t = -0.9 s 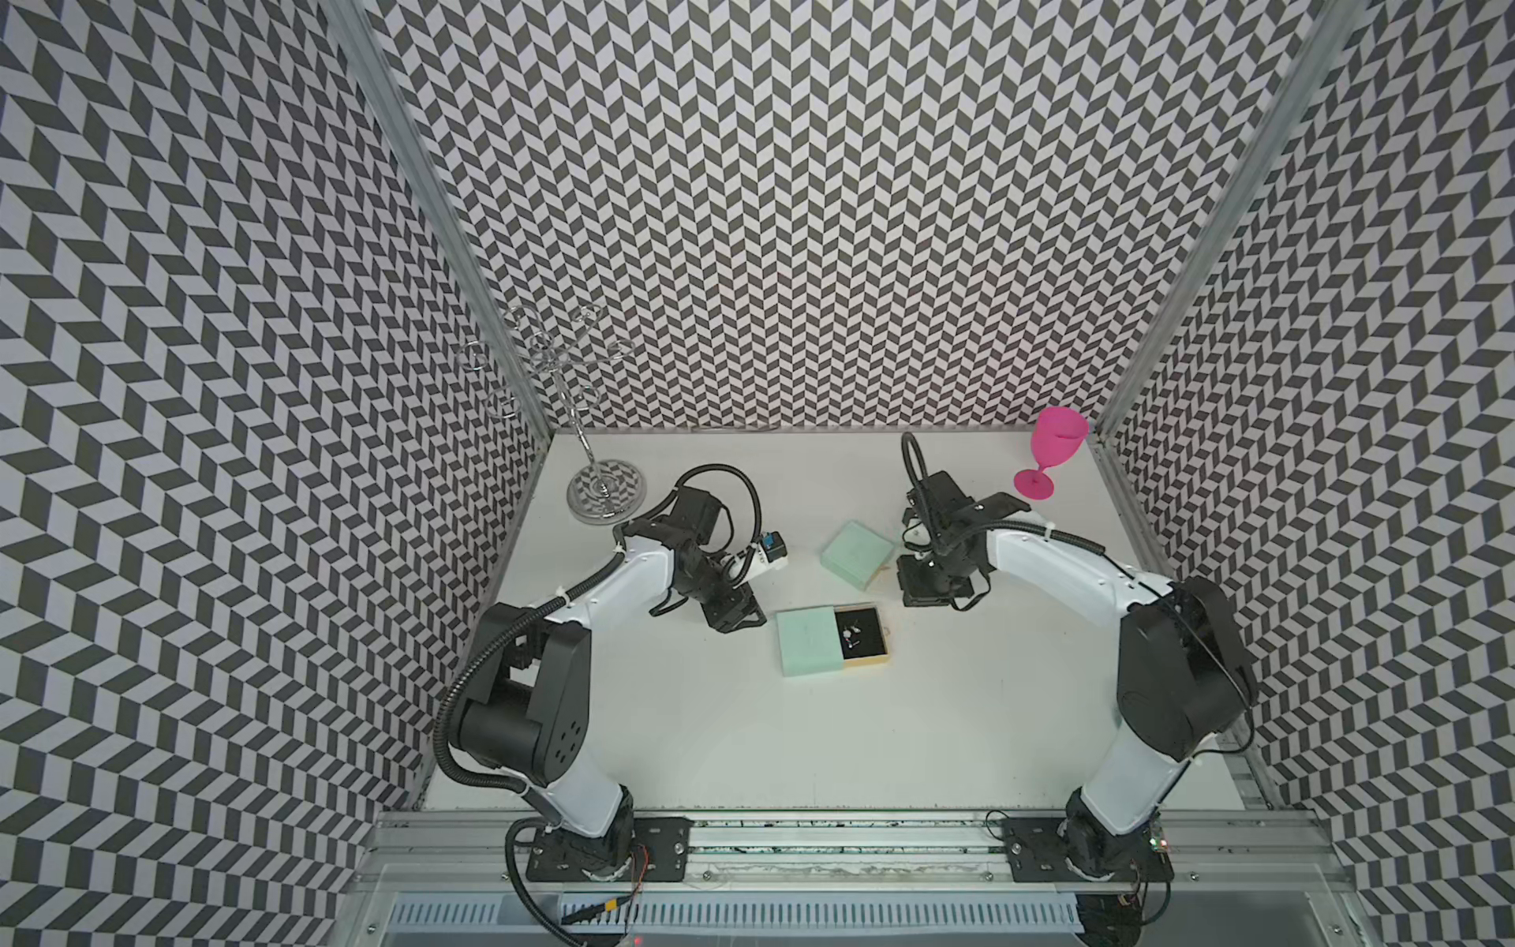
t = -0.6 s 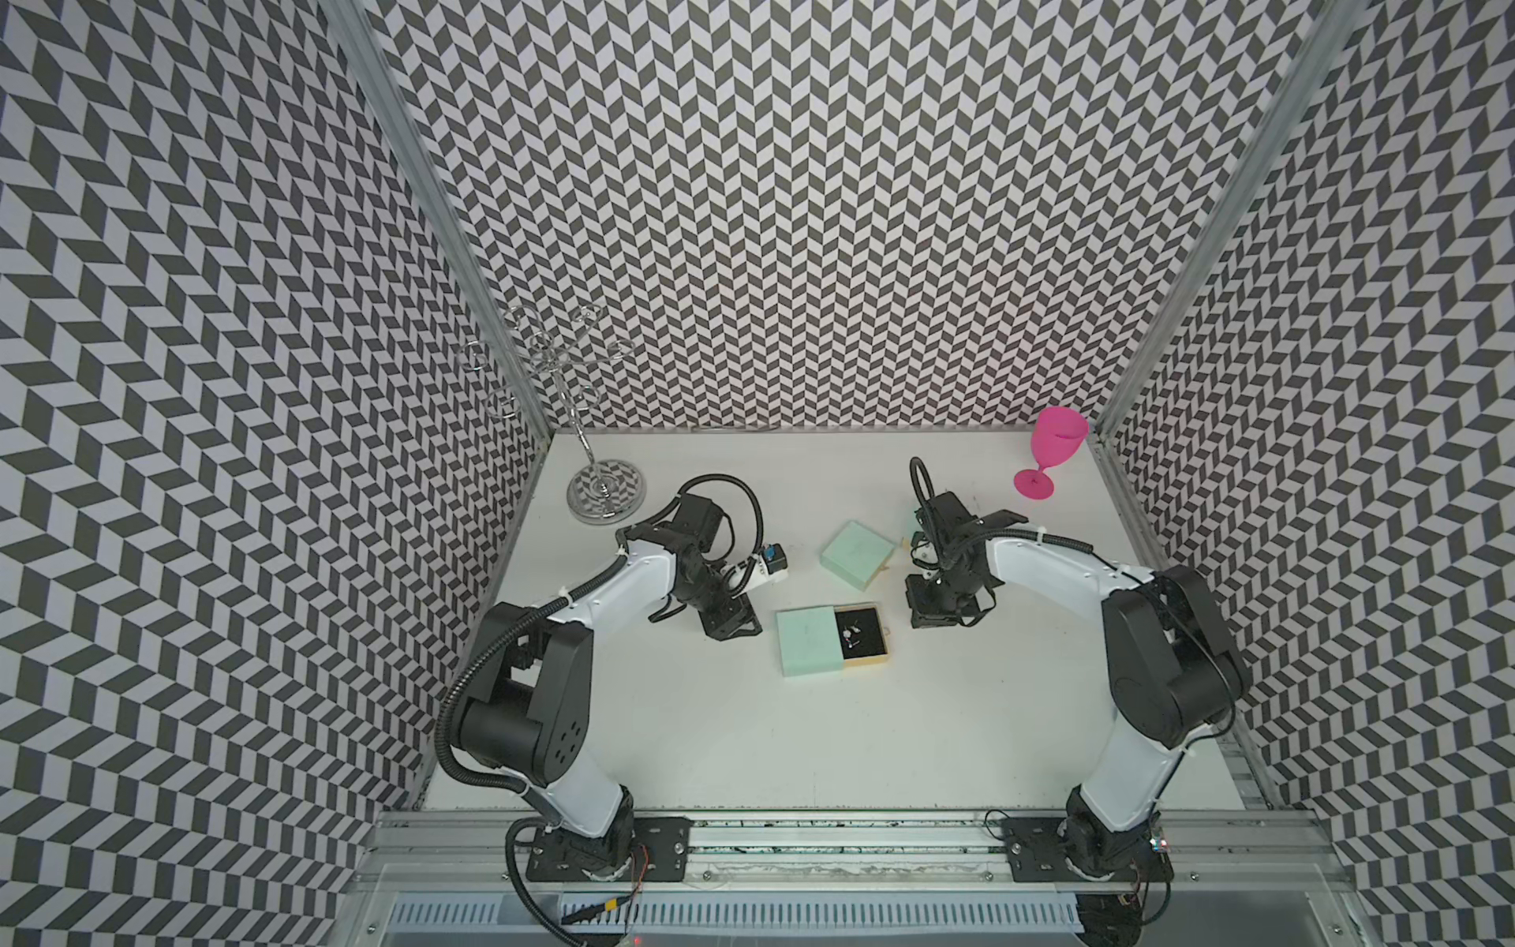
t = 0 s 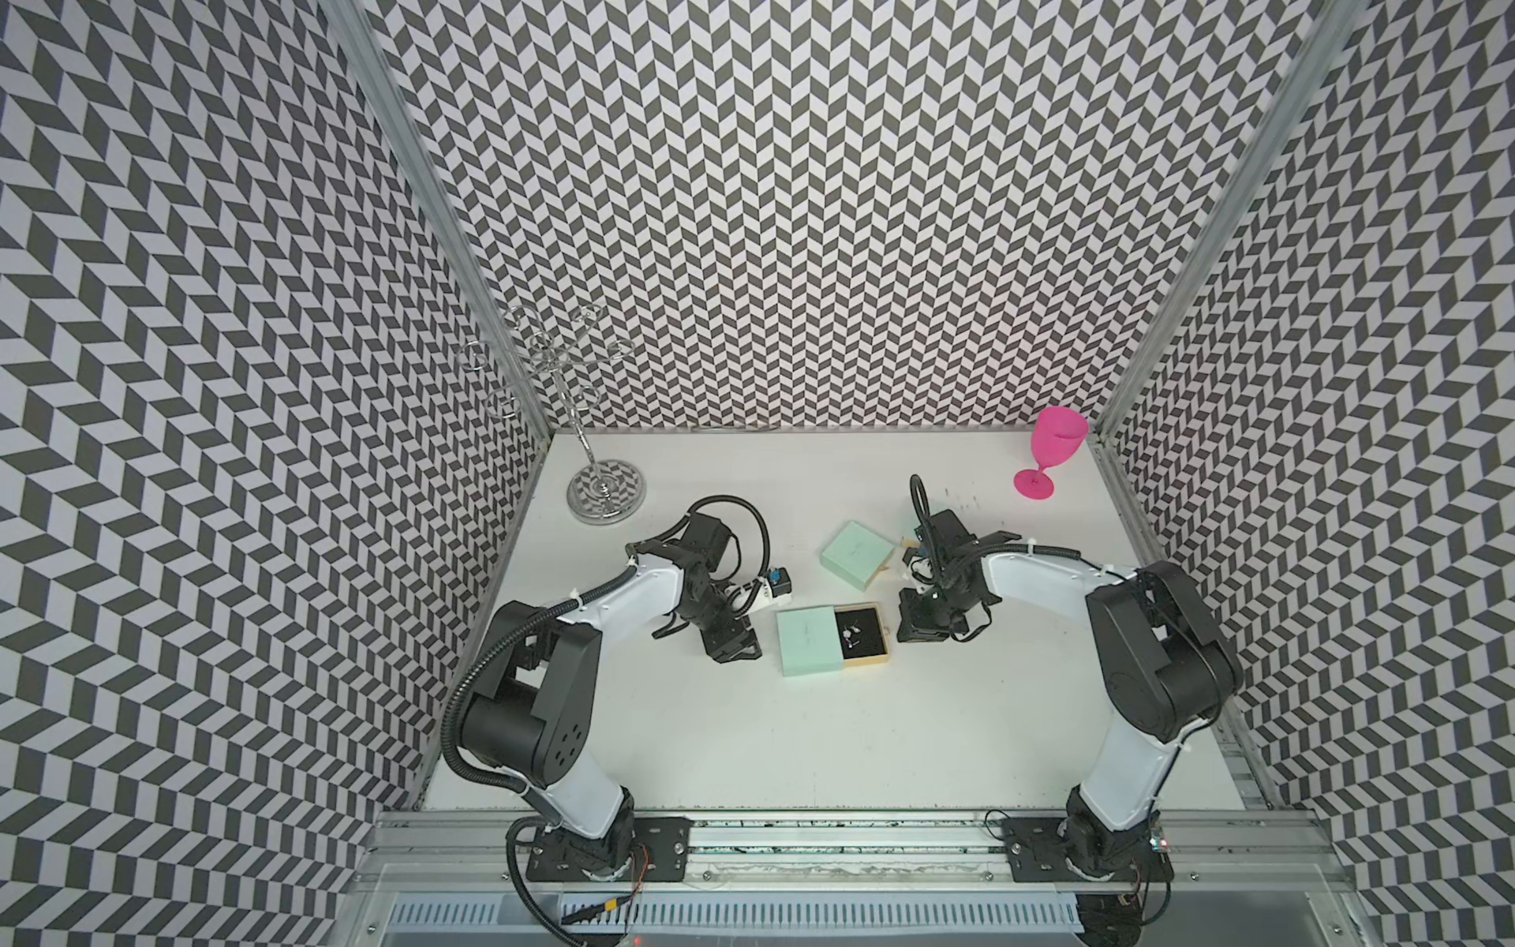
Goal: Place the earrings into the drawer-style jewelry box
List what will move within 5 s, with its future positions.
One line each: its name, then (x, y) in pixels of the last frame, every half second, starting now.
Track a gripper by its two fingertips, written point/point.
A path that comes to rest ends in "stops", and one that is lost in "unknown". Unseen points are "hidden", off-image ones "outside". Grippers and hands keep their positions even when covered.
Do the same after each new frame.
left gripper: (755, 658)/(760, 653) (762, 644)/(767, 639) (774, 649)/(779, 644) (782, 641)/(787, 636) (790, 634)/(794, 629) (775, 603)/(786, 590) (732, 531)/(758, 495) (698, 550)/(716, 501) (679, 598)/(684, 541) stops
right gripper: (902, 642)/(897, 637) (900, 642)/(895, 637) (890, 644)/(885, 639) (878, 640)/(873, 635) (867, 638)/(863, 634) (880, 616)/(871, 602) (919, 552)/(901, 515) (953, 571)/(934, 518) (982, 613)/(971, 556) (1007, 619)/(1017, 569) (995, 600)/(1001, 548)

